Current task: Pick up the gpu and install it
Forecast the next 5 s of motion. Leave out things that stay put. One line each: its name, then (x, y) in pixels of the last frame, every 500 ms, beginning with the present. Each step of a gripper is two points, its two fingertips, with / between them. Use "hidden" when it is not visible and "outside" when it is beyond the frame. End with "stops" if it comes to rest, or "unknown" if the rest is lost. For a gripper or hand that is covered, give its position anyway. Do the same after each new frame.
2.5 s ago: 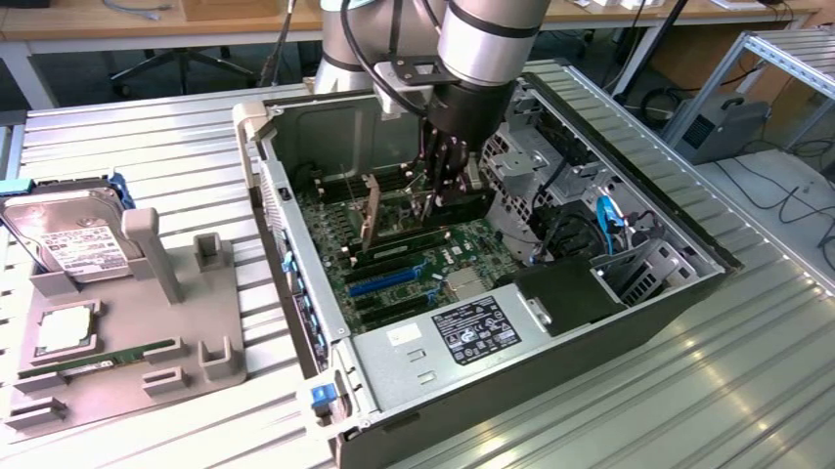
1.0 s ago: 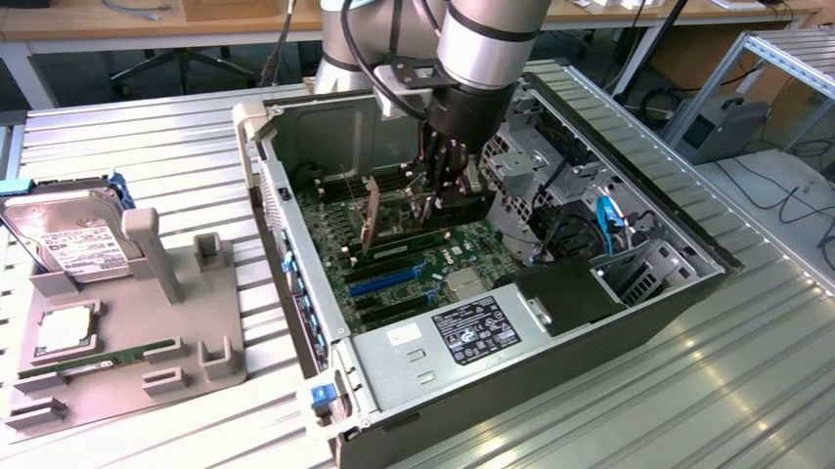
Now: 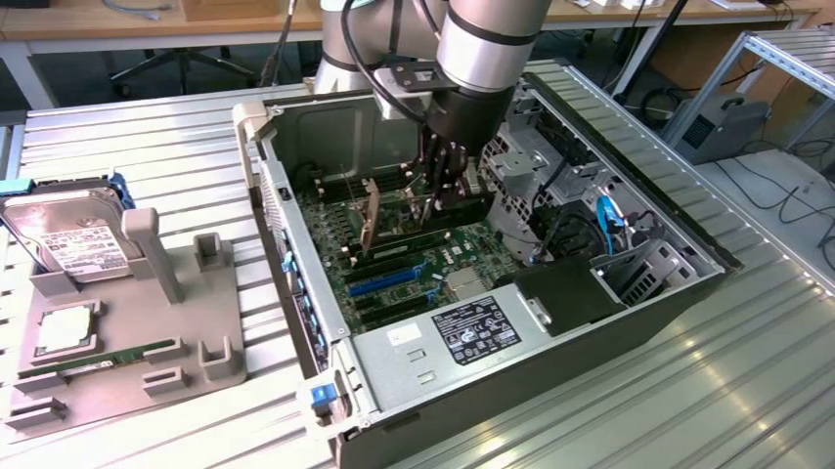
graphics card with metal bracket: (428, 220) (428, 221) (427, 222) (427, 222) (426, 223) (426, 224) (421, 226) (416, 228) stops
gripper: (429, 204)/(434, 215) (429, 205)/(434, 216) (428, 206)/(434, 217) (428, 206)/(434, 218) (428, 207)/(433, 218) (428, 208)/(433, 219) (424, 210)/(429, 221) (418, 212)/(423, 223) (414, 213)/(419, 224) stops

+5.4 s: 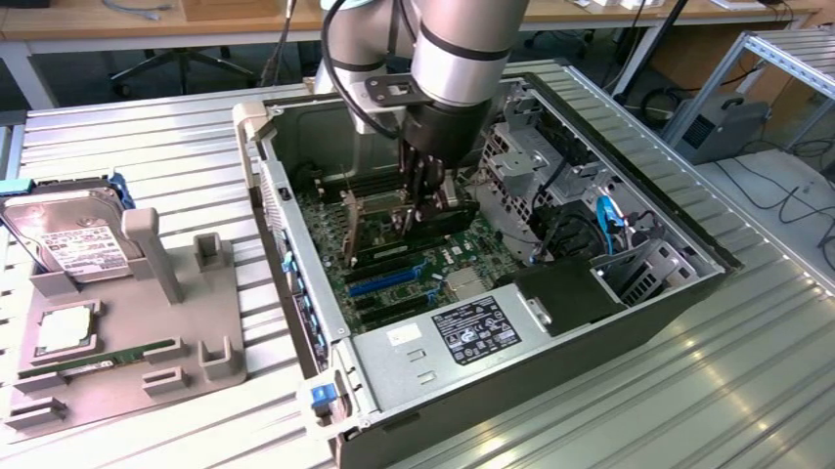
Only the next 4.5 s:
graphics card with metal bracket: (410, 229) (409, 229) (407, 229) (406, 230) (405, 231) (403, 233) (402, 236) (400, 240) (397, 244) (394, 246)
gripper: (411, 214)/(416, 226) (410, 215)/(415, 226) (409, 215)/(414, 227) (407, 216)/(412, 228) (406, 216)/(410, 228) (404, 217)/(409, 229) (403, 219)/(408, 231) (403, 223)/(408, 235) (401, 226)/(405, 238) (397, 228)/(402, 240)

